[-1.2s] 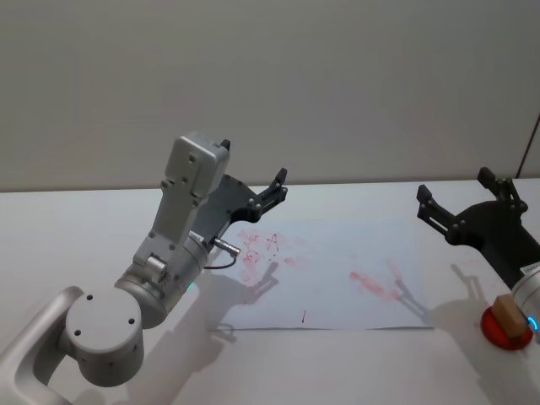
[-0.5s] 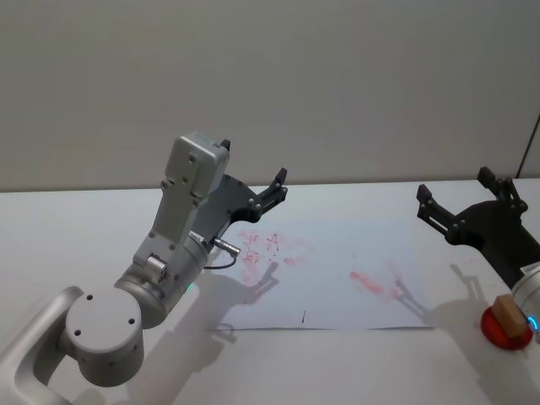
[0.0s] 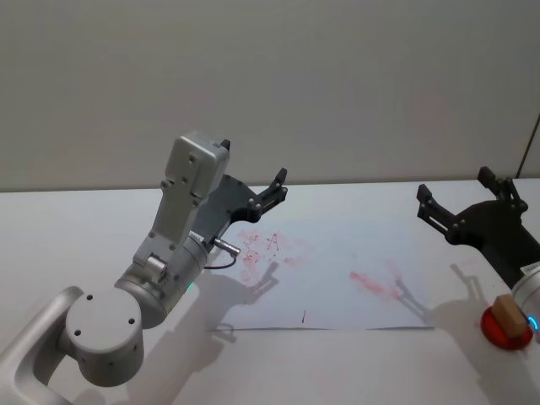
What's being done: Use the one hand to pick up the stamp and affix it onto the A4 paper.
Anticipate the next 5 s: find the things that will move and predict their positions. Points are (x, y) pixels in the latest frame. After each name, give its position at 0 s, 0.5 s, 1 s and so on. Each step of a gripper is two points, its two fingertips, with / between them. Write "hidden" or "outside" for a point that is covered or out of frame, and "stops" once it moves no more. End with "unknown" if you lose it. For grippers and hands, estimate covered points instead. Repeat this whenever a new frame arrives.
wooden stamp: (510, 316) (510, 316) (510, 316) (510, 316) (510, 316) (510, 316) (502, 318) (492, 314) (482, 306) (427, 258) (404, 268)
round red ink pad: (506, 327) (506, 327) (506, 327) (506, 327) (506, 327) (506, 327) (502, 327) (495, 325) (487, 321) (487, 321) hidden
robot's right gripper: (423, 192)/(480, 174) (452, 210)/(511, 195) (482, 265)/outside (492, 304)/outside (489, 320)/outside (470, 322)/(526, 305) (471, 319)/(506, 308) (480, 316)/(493, 312) (469, 300)/(481, 296) (412, 251)/(423, 246) (379, 257)/(390, 252)

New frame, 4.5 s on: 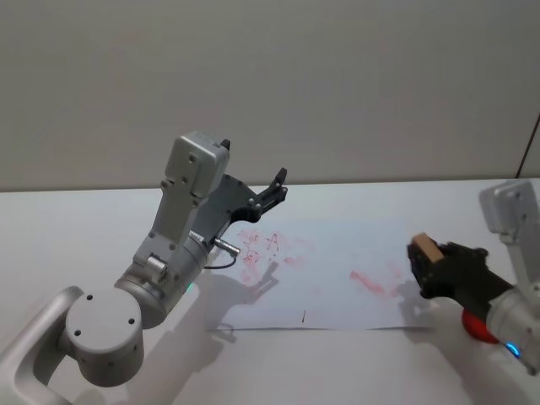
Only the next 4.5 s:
wooden stamp: (427, 258) (404, 268) (381, 278) (387, 266) (393, 254) (412, 237) (467, 266) (501, 297) (503, 306) (498, 310)
white A4 paper with red marks: (318, 273) (318, 273) (318, 273) (323, 271) (328, 269) stops
robot's right gripper: (412, 251)/(423, 246) (379, 257)/(390, 252) (370, 273)/(380, 268) (375, 285)/(385, 280) (381, 278)/(391, 273) (396, 226)/(408, 222) (452, 257)/(464, 254) (490, 298)/(503, 294) (491, 299)/(504, 295) (483, 300)/(509, 292)

